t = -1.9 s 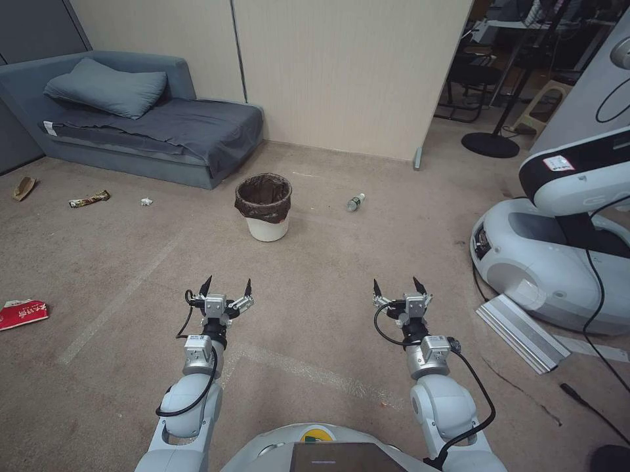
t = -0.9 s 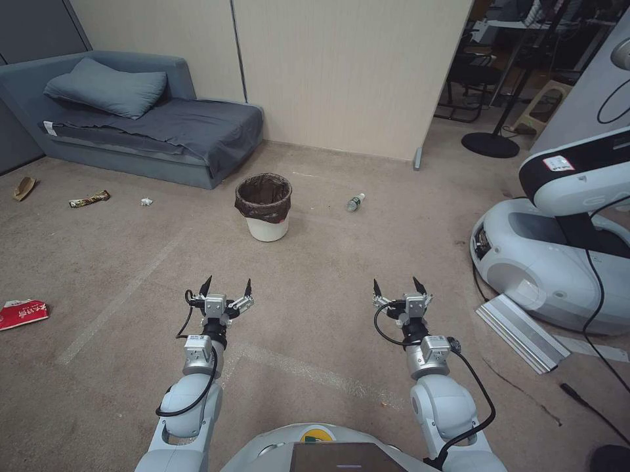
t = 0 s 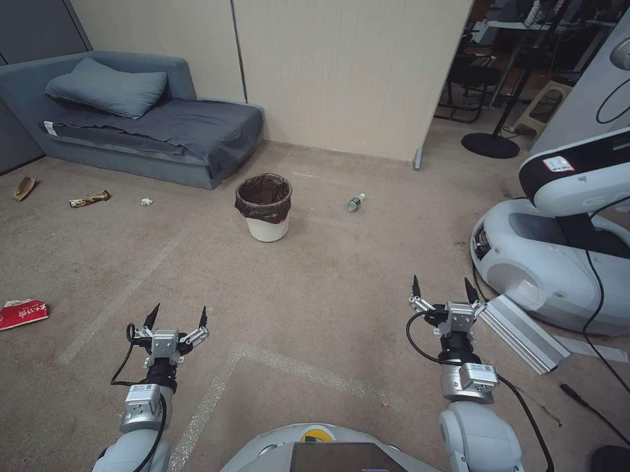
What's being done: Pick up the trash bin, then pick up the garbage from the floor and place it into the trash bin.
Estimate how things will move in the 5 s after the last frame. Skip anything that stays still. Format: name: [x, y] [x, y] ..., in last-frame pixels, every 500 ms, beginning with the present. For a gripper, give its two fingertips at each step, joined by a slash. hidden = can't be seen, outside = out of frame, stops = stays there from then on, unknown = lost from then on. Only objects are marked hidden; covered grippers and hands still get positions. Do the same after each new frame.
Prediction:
white trash bin with dark liner: [264, 206] [263, 210] [262, 213] [261, 218] [258, 234] [255, 249] [251, 271] [246, 294] [244, 303] stops
plastic bottle with green label: [355, 203] [356, 205] [356, 208] [357, 213] [360, 225] [363, 237] [367, 254] [372, 271] [374, 278] stops
robot's left gripper: [159, 305]/[206, 305] [159, 304]/[206, 304] [159, 301]/[206, 301] [159, 301]/[207, 301] [158, 301]/[206, 301] [157, 301]/[205, 301] [156, 301]/[204, 301] [155, 301]/[204, 301] [160, 300]/[206, 300] [167, 278]/[210, 279] [177, 286]/[216, 286]
robot's right gripper: [465, 280]/[416, 277] [463, 284]/[415, 282] [461, 284]/[413, 283] [459, 285]/[412, 284] [458, 285]/[411, 284] [456, 285]/[409, 284] [456, 285]/[409, 284] [456, 285]/[409, 284] [457, 284]/[410, 282] [460, 286]/[413, 283] [441, 301]/[399, 299]

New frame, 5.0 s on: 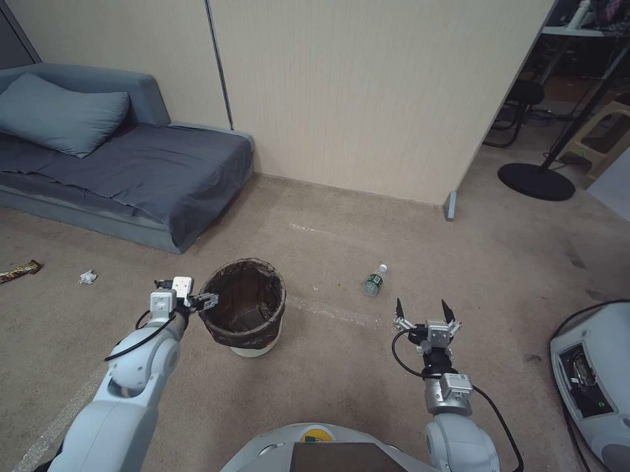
plastic bottle with green label: [375, 281] [375, 281] [375, 281] [375, 281] [375, 281] [375, 281] [375, 281] [375, 281] [376, 284] [377, 292] [379, 300]
robot's left gripper: [177, 286]/[216, 286] [200, 281]/[234, 283] [194, 284]/[229, 284] [192, 289]/[226, 289] [199, 291]/[221, 291] [204, 289]/[210, 289] [199, 290]/[203, 290] [195, 284]/[196, 284] [196, 280]/[198, 280] [202, 281]/[203, 281] [201, 283]/[203, 283]
robot's right gripper: [441, 301]/[399, 299] [439, 307]/[398, 305] [439, 309]/[397, 307] [438, 310]/[397, 308] [437, 310]/[396, 308] [434, 308]/[393, 307] [443, 302]/[401, 300] [458, 295]/[413, 291] [464, 294]/[418, 289] stops

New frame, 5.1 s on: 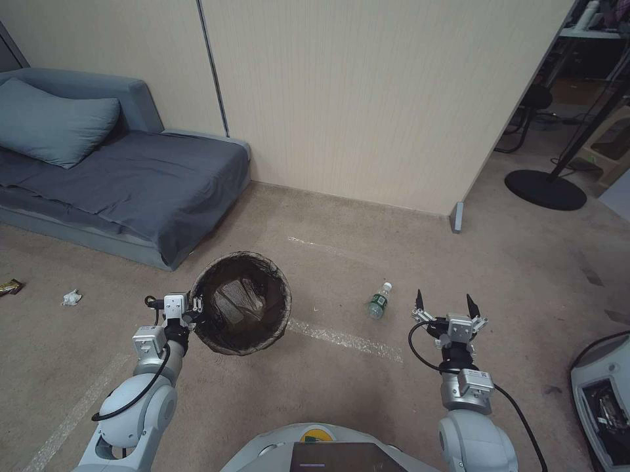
plastic bottle with green label: [379, 302] [384, 321] [389, 339] [390, 343] [390, 343] [390, 343] [390, 343] [390, 343] [390, 343] [394, 338] [400, 332]
robot's left gripper: [201, 283]/[202, 283] [201, 282]/[202, 282] [199, 282]/[200, 282] [203, 277]/[204, 277] [202, 271]/[203, 271] stops
robot's right gripper: [467, 297]/[420, 291] [466, 297]/[419, 292] [464, 299]/[417, 294] [457, 302]/[414, 295] [440, 307]/[405, 296] [416, 322]/[387, 307] [412, 331]/[383, 317] [407, 349]/[378, 335] [398, 352]/[370, 338] [393, 353]/[382, 347] [405, 336]/[396, 331]

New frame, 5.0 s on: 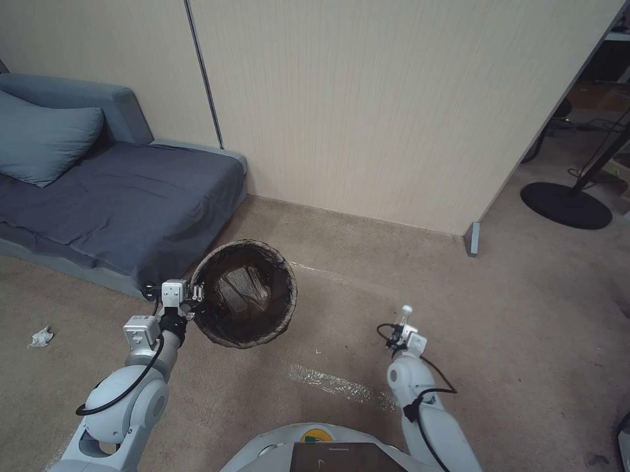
white trash bin with dark liner: [243, 293] [247, 299] [251, 304] [259, 311] [262, 312] [264, 313] [266, 313] [264, 311] [256, 308] [250, 312] [249, 314]
plastic bottle with green label: [400, 332] [371, 304] [343, 276] [302, 265] [281, 288] [277, 307] [275, 319] [274, 318] [266, 315] [259, 317] [259, 320]
robot's left gripper: [204, 270]/[205, 270] [209, 272]/[211, 272] [218, 280]/[220, 280] [225, 282]/[226, 282] [230, 284]/[231, 284] [231, 284]/[233, 284] [233, 285]/[235, 285] [230, 283]/[231, 283] [218, 282]/[219, 282] [213, 284]/[215, 284] [212, 286]/[213, 286]
robot's right gripper: [405, 336]/[396, 331] [412, 274]/[401, 273] [364, 252]/[354, 258] [306, 268]/[297, 276] [282, 295]/[273, 303] [289, 298]/[269, 314] [300, 282]/[267, 306] [369, 240]/[333, 254] [415, 257]/[373, 263] [455, 289]/[409, 288] [472, 296]/[424, 294]

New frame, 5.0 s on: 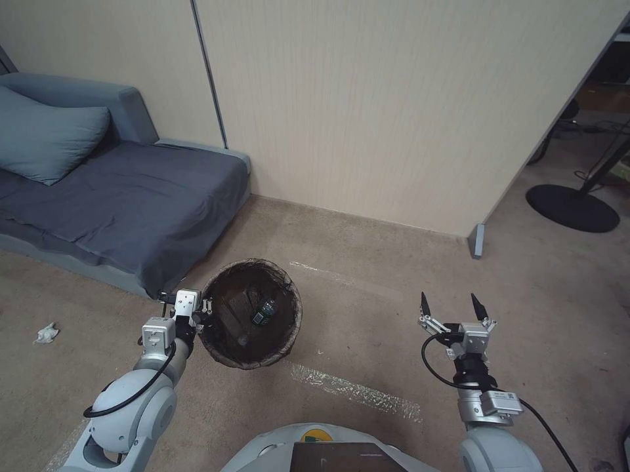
robot's right gripper: [472, 296]/[424, 294] [479, 294]/[431, 292] [478, 293]/[430, 292] [474, 293]/[426, 293] [470, 291]/[423, 290] [463, 289]/[417, 287] stops

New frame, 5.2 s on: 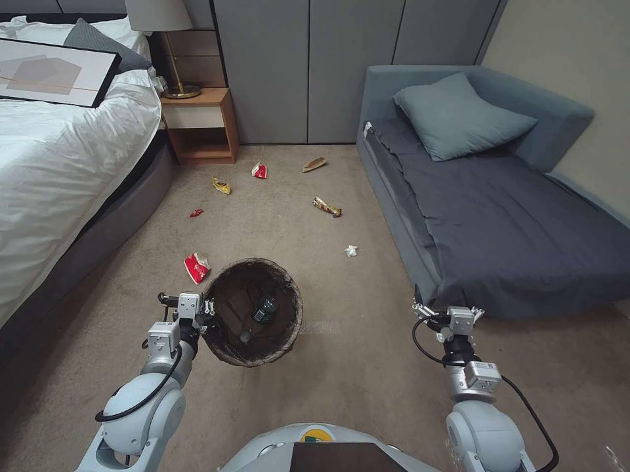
plastic bottle with green label: [261, 317] [261, 317] [261, 316] [261, 315] [261, 314] [263, 313] [265, 311] [267, 309] [269, 308] stops
robot's left gripper: [213, 286]/[214, 286] [213, 287]/[215, 287] [214, 286]/[215, 286] [214, 285]/[215, 285] [213, 284]/[215, 284] [213, 283]/[214, 284] [217, 281]/[219, 281] [219, 277]/[220, 277] stops
robot's right gripper: [462, 289]/[417, 286] [460, 289]/[416, 286] [461, 289]/[416, 286] [459, 290]/[415, 287] [458, 289]/[414, 286] [433, 290]/[395, 289] [416, 298]/[382, 298] [405, 307]/[374, 308] [389, 318]/[360, 320] [378, 324]/[351, 326] [375, 325]/[348, 328]

